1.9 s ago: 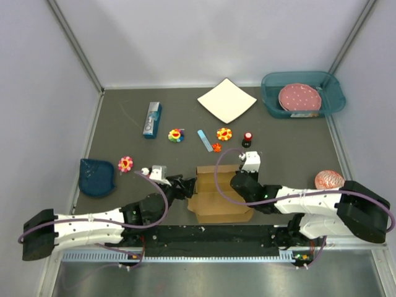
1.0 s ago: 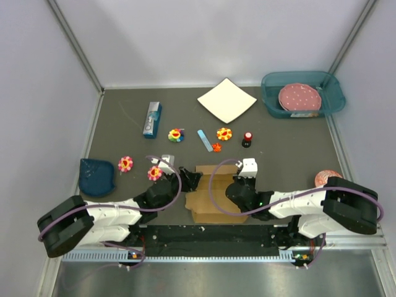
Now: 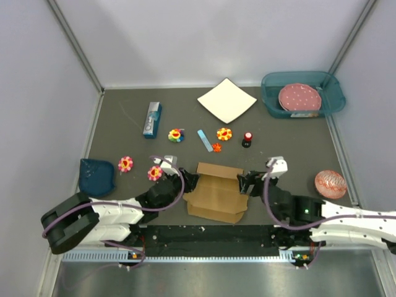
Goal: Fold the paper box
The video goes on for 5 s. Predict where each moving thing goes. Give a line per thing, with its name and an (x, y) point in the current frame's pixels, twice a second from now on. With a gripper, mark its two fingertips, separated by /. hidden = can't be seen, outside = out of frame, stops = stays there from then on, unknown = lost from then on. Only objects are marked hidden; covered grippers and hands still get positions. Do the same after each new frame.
robot's left gripper: (194, 174)/(199, 174) (189, 171)/(198, 172) (188, 169)/(199, 169) (196, 170)/(204, 170) (198, 169)/(202, 169) (194, 172)/(202, 172) (193, 171)/(202, 171) (198, 170)/(202, 170) (189, 168)/(200, 167) (189, 162)/(201, 162) (192, 164)/(204, 164)
robot's right gripper: (238, 174)/(254, 172) (238, 174)/(253, 174) (237, 175)/(247, 176) (239, 177)/(243, 178) (239, 176)/(242, 178) (240, 178)/(248, 181) (242, 174)/(249, 176) (243, 174)/(245, 175) (243, 175)/(252, 178) (240, 170)/(252, 172) (243, 169)/(251, 171)

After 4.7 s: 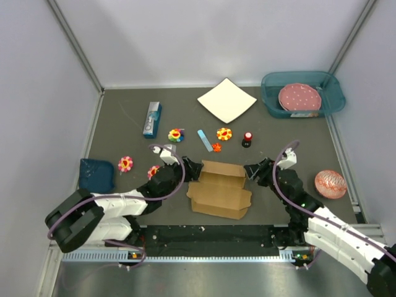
robot's left gripper: (190, 164)/(202, 163) (194, 164)/(204, 164) (199, 165)/(204, 165) (196, 167)/(204, 167) (189, 156)/(199, 156) (195, 160)/(204, 161) (200, 165)/(206, 165) stops
robot's right gripper: (245, 166)/(254, 169) (243, 172)/(248, 173) (244, 169)/(247, 171) (244, 175)/(253, 179) (246, 167)/(253, 170) (243, 167)/(248, 168) (245, 165)/(248, 166) (244, 167)/(252, 170) (250, 161)/(252, 161) (235, 170)/(235, 170) (235, 172)/(235, 172)

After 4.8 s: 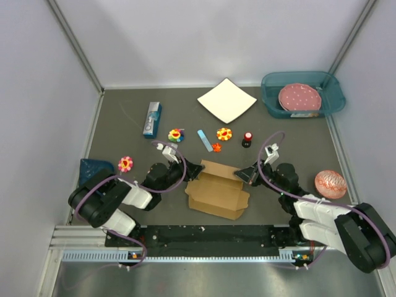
brown cardboard box: (218, 190) (218, 190) (218, 189) (218, 189) (218, 189) (219, 188) (220, 188) (217, 182) (226, 172) (236, 175) (232, 182)
robot's left gripper: (199, 165)/(203, 166) (196, 163)/(204, 164) (186, 155)/(196, 156) (158, 160)/(171, 158) (151, 168)/(163, 164) (149, 170)/(161, 166) (149, 170)/(161, 166) (147, 166)/(159, 161) (142, 155)/(155, 150) (145, 157)/(157, 153) (176, 169)/(184, 173)
robot's right gripper: (234, 173)/(234, 173) (238, 172)/(238, 172) (234, 161)/(241, 160) (223, 172)/(230, 162) (223, 178)/(228, 167) (224, 179)/(226, 171) (229, 168)/(229, 167) (233, 163)/(233, 163) (253, 160)/(253, 160) (245, 183)/(245, 183) (237, 195)/(237, 195)

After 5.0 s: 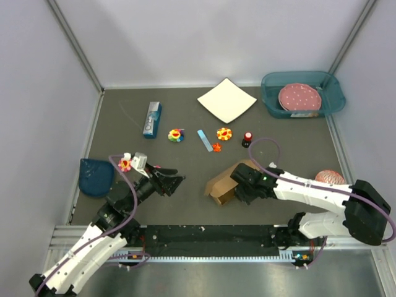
brown cardboard box: (231, 182) (225, 179) (225, 178) (225, 177) (226, 176) (224, 173) (223, 169) stops
robot's left gripper: (177, 170)/(185, 175) (189, 182)/(193, 191) (208, 213)/(210, 219) (210, 201)/(213, 204) (208, 184)/(212, 188) (204, 176)/(209, 178) (201, 158)/(207, 160) (193, 157)/(200, 157) (188, 156)/(196, 157) (191, 153)/(199, 154) (193, 152)/(201, 153)
robot's right gripper: (236, 195)/(236, 195) (227, 190)/(227, 191) (227, 191)/(227, 191) (226, 192)/(226, 192) (226, 190)/(229, 193) (231, 185)/(235, 188) (252, 172)/(257, 173) (272, 149)/(280, 155) (247, 128)/(260, 133) (244, 130)/(257, 133) (243, 131)/(256, 133)

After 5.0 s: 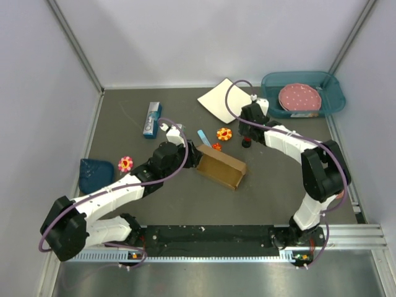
brown cardboard box: (222, 167) (222, 167) (222, 167) (221, 166) (221, 165) (222, 165) (223, 165) (224, 163) stops
small cola bottle with red cap: (247, 140) (247, 140) (248, 143) (240, 158) (227, 180) (229, 179) hidden hidden hidden hidden (239, 171)
robot's left gripper: (193, 152)/(202, 153) (193, 152)/(202, 153) (194, 152)/(203, 153) (195, 153)/(204, 153) (197, 150)/(206, 151) (200, 144)/(209, 144) (192, 150)/(200, 151) (198, 171)/(205, 172) (199, 170)/(206, 172) (200, 171)/(207, 173) (197, 167)/(204, 169)
robot's right gripper: (243, 131)/(256, 133) (246, 134)/(253, 134) (252, 131)/(259, 133) (240, 151)/(247, 150) (224, 176)/(230, 172) (225, 173)/(231, 169) (229, 167)/(235, 164) (232, 159)/(239, 156) (233, 158)/(241, 154) (231, 157)/(242, 152) (249, 144)/(261, 141)

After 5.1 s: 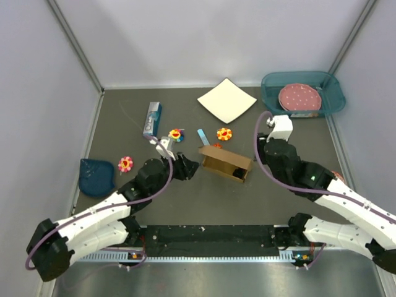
robot's left gripper: (192, 161)/(199, 162) (179, 158)/(193, 158) (184, 154)/(198, 156) (189, 153)/(202, 157) (191, 153)/(203, 157) (192, 153)/(204, 156) (187, 147)/(200, 151) (190, 145)/(203, 151) (198, 150)/(199, 151) (199, 154)/(199, 154) (200, 157)/(200, 157)
robot's right gripper: (256, 143)/(268, 142) (253, 168)/(268, 165) (249, 173)/(264, 169) (245, 166)/(260, 163) (249, 161)/(257, 160) (249, 159)/(251, 159) (250, 159)/(250, 159) (249, 159)/(249, 159) (248, 160)/(248, 160) (244, 161)/(244, 161) (246, 164)/(246, 164)

